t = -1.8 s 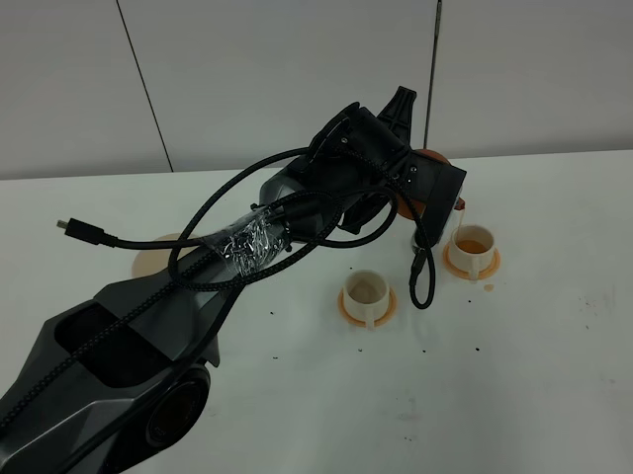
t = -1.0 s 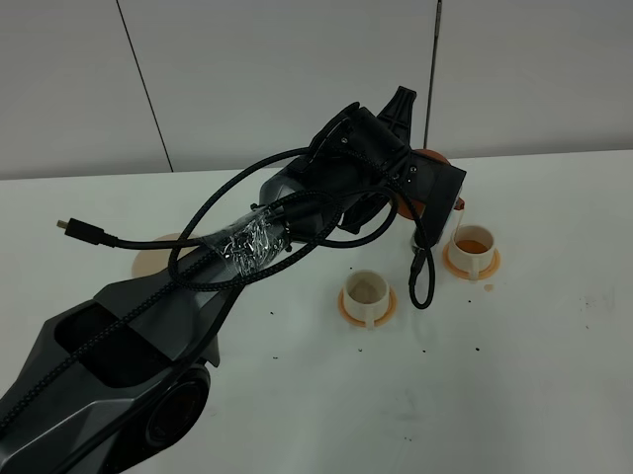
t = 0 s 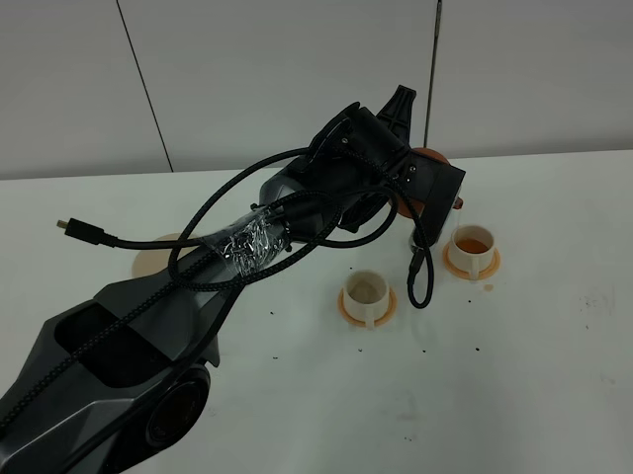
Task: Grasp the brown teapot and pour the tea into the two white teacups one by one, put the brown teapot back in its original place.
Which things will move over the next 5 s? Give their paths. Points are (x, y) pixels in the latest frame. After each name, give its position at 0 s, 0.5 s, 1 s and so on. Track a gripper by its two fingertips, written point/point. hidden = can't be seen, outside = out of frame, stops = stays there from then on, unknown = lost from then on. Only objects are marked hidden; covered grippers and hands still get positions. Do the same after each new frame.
brown teapot: (422, 183) (423, 182) (425, 182) (428, 182) (431, 181) (428, 184) (420, 191) (411, 199) (393, 201) (379, 192) (363, 183)
black robot gripper: (386, 171)/(392, 181) (387, 170)/(393, 180) (388, 170)/(394, 180) (392, 170)/(397, 180) (394, 172)/(400, 182) (390, 179)/(396, 188) (383, 190)/(390, 199) (376, 201)/(383, 209) (357, 204)/(364, 212) (342, 195)/(349, 202) (324, 185)/(330, 193)

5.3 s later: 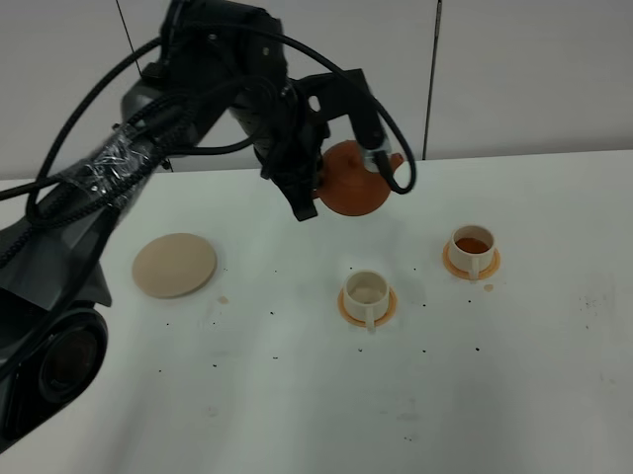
brown teapot: (353, 179) (317, 177) (297, 203) (282, 240) (284, 243) (294, 247) (298, 248) (301, 248) (303, 247) (308, 246) (308, 244)
black robot gripper: (313, 181)/(318, 189) (273, 176)/(277, 185) (251, 194)/(253, 204) (238, 224)/(239, 234) (241, 223)/(242, 233) (254, 224)/(254, 234) (259, 224)/(259, 234) (265, 222)/(265, 232) (270, 219)/(270, 228) (277, 215)/(277, 225) (279, 213)/(279, 223)

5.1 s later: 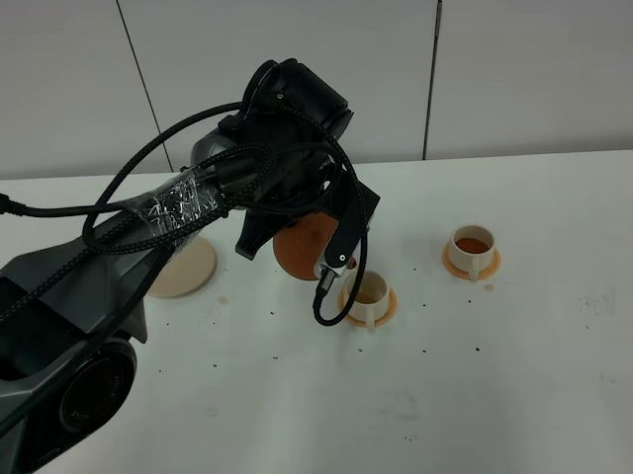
black robot gripper: (279, 212)/(279, 222) (280, 210)/(280, 220) (281, 208)/(281, 218) (280, 207)/(280, 217) (280, 207)/(280, 217) (282, 206)/(282, 216) (285, 206)/(285, 215) stops

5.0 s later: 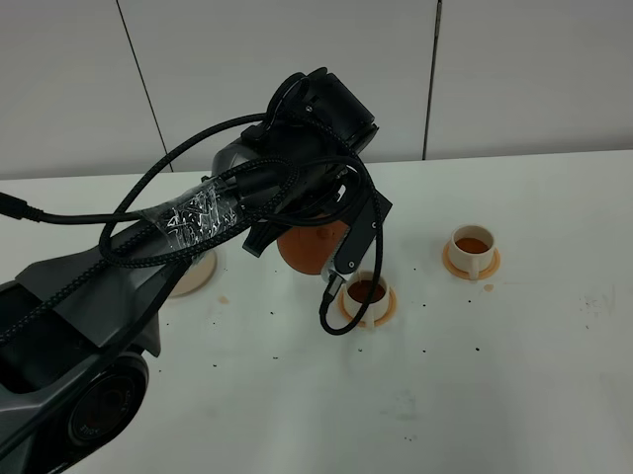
brown teapot: (314, 237) (313, 237) (313, 236) (317, 240) (323, 245) (323, 243) (320, 239) (319, 236) (322, 234) (312, 230) (270, 221)
black robot gripper: (289, 203)/(289, 213) (288, 203)/(288, 213) (288, 202)/(288, 212) (291, 207)/(291, 216) (296, 213)/(296, 222) (292, 216)/(292, 226) (285, 218)/(286, 228) (280, 221)/(281, 230) (278, 226)/(281, 235) (269, 224)/(273, 233) (229, 222)/(234, 230)

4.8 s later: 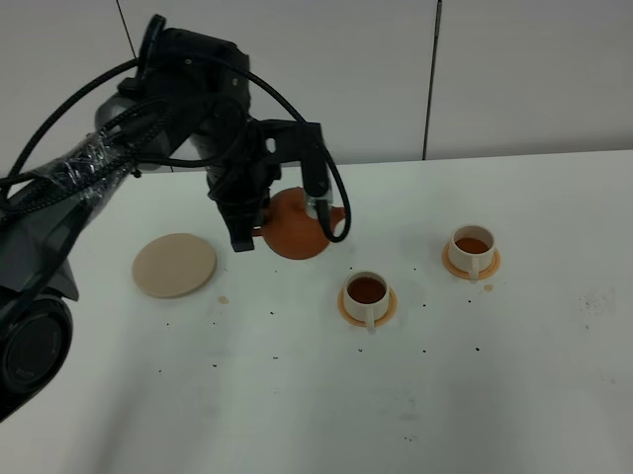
brown teapot: (297, 224) (230, 218) (202, 228) (174, 239) (158, 247) (164, 251) (168, 253) (167, 256) stops
black robot gripper: (256, 220)/(260, 229) (190, 225)/(197, 232) (162, 237)/(170, 244) (135, 250)/(143, 256) (121, 259)/(130, 264) (128, 264)/(137, 270) (133, 266)/(142, 272) (127, 265)/(148, 275) (116, 258)/(147, 273) (83, 219)/(115, 234) (51, 181)/(83, 194)

